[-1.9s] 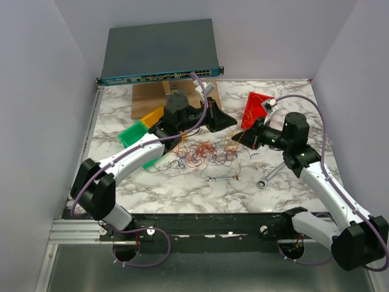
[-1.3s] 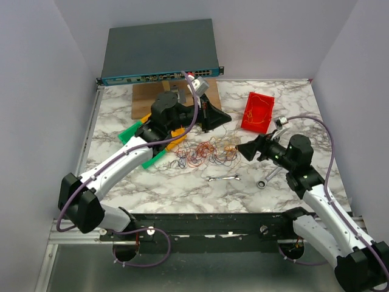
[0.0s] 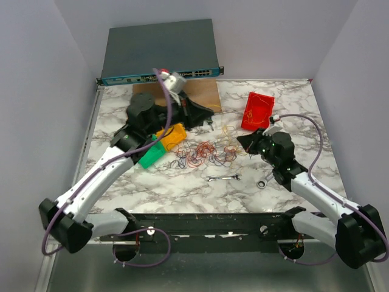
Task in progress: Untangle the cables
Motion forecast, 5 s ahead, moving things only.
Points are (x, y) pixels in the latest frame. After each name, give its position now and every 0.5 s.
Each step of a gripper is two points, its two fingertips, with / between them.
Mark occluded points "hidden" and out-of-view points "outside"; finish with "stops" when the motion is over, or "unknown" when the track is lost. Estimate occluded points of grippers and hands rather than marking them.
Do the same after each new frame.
yellow cable: (219, 123) (156, 109) (139, 113) (139, 116) (138, 126) (138, 132) (143, 128) (142, 124) (137, 135) (139, 137) (140, 139)
yellow cable: (232, 142) (258, 150) (269, 155) stops
robot's left gripper: (212, 110)/(212, 110) (144, 102)/(145, 102) (132, 100)/(133, 100) (119, 80)/(120, 80) (125, 98)/(125, 98) (142, 120)/(142, 120) (147, 104)/(147, 104) (121, 96)/(121, 96) (122, 109)/(122, 109) (131, 116)/(131, 116) (134, 125)/(134, 125)
robot's right gripper: (240, 137)/(240, 137) (276, 150)/(277, 150) (261, 140)/(278, 149) (259, 142)/(276, 150) (259, 142)/(276, 149) (258, 142)/(275, 149) (255, 143)/(272, 149) (253, 148)/(269, 153) stops

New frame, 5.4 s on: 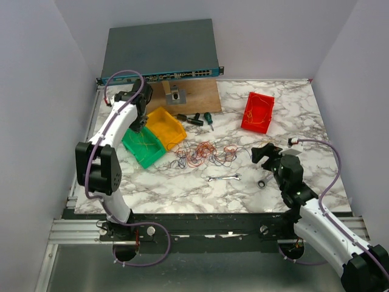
robot's left gripper: (137, 131)/(137, 131) (131, 116)/(131, 116) (133, 129)/(133, 129) (142, 136)/(142, 136) (137, 138)/(140, 131) (135, 137)/(141, 127) (123, 131)/(129, 121) (118, 133)/(123, 125) (131, 137)/(131, 136) (139, 145)/(139, 145) (136, 147)/(140, 140)

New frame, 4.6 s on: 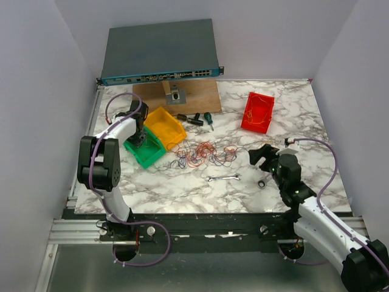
yellow cable: (270, 154) (270, 154) (270, 154) (270, 154) (270, 154) (270, 152) (268, 142) (264, 133) (260, 124) (259, 116) (262, 114)
robot's left gripper: (139, 145)/(139, 145) (135, 146)/(139, 140) (135, 141)/(143, 133) (170, 144)/(189, 143) (176, 150)/(194, 156) (171, 145)/(189, 150) (159, 145)/(179, 145) (140, 142)/(157, 130) (141, 147)/(157, 133) (141, 149)/(154, 135) (142, 147)/(150, 136)
robot's right gripper: (251, 150)/(266, 155) (251, 149)/(267, 154) (253, 147)/(268, 153) (262, 137)/(280, 148) (265, 140)/(281, 154) (260, 148)/(274, 162) (268, 146)/(268, 147) (269, 104)/(269, 105) (260, 114)/(260, 114) (253, 93)/(265, 105) (257, 90)/(270, 103)

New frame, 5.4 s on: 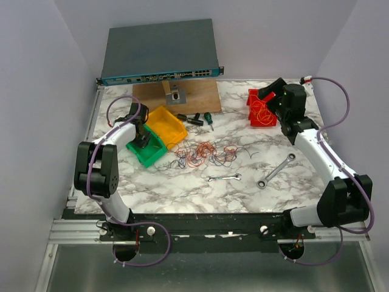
yellow cable: (147, 142) (144, 139) (148, 125) (153, 127) (165, 129) (182, 127) (186, 136) (188, 144) (187, 148) (190, 148) (218, 129)
robot's left gripper: (145, 144)/(146, 144) (135, 130)/(135, 130) (145, 116)/(145, 116) (148, 120)/(149, 120) (158, 127)/(159, 127) (177, 128)/(177, 128) (186, 134)/(186, 134) (188, 144)/(188, 144) (188, 147)/(188, 147) (186, 143)/(186, 143) (203, 135)/(203, 135)
robot's right gripper: (261, 90)/(274, 104) (260, 97)/(273, 109) (207, 129)/(218, 126) (174, 155)/(185, 152) (171, 158)/(182, 149) (188, 171)/(197, 152) (188, 158)/(204, 140) (191, 153)/(204, 139) (185, 155)/(190, 148) (188, 153)/(188, 152) (218, 130)/(218, 130)

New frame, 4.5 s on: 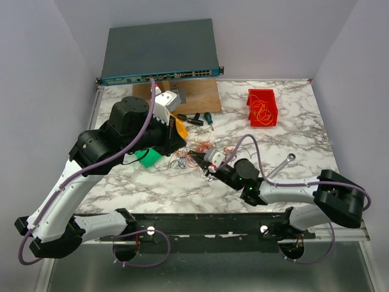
yellow cable: (190, 148) (218, 129) (254, 111) (259, 112) (263, 114) (262, 113) (256, 123) (255, 127) (255, 129) (255, 128) (259, 124)
yellow cable: (263, 113) (263, 113) (263, 113) (263, 115) (263, 116) (263, 117) (256, 127) (255, 130) stops
yellow cable: (260, 109) (260, 109) (260, 110) (260, 111) (261, 112) (261, 113) (256, 124) (254, 127) stops
red plastic bin: (262, 108) (262, 108) (262, 108) (262, 108) (262, 108) (262, 108) (260, 119) (258, 122) stops
robot's left gripper: (186, 143)/(186, 143) (203, 135)/(203, 135) (247, 99)/(247, 99) (263, 98)/(264, 98) (254, 95)/(264, 97) (249, 83)/(264, 86) (229, 93)/(244, 98) (206, 108)/(221, 113) (190, 126)/(204, 130) (183, 130)/(198, 135) (180, 141)/(195, 145)
robot's right gripper: (188, 153)/(188, 152) (219, 129)/(219, 129) (254, 112)/(255, 112) (268, 101)/(268, 101) (269, 97)/(269, 97) (264, 109)/(265, 109) (260, 130)/(260, 130) (260, 129)/(260, 129) (256, 124)/(262, 127) (257, 112)/(271, 118) (285, 100)/(299, 114)

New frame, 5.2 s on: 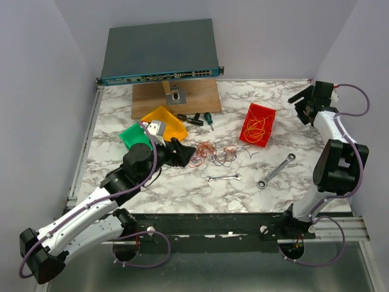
yellow cable: (261, 123) (260, 123) (258, 123) (255, 126) (257, 128) (259, 128) (259, 128) (259, 128) (259, 129) (259, 132) (260, 132)
robot's right gripper: (289, 101)/(297, 115) (287, 110)/(288, 111) (270, 112)/(270, 113) (259, 128)/(259, 128) (258, 122)/(265, 125) (256, 103)/(272, 109) (252, 104)/(263, 109) (258, 107)/(258, 107) (258, 113)/(258, 113) (251, 122)/(252, 123) (255, 123)/(259, 125)

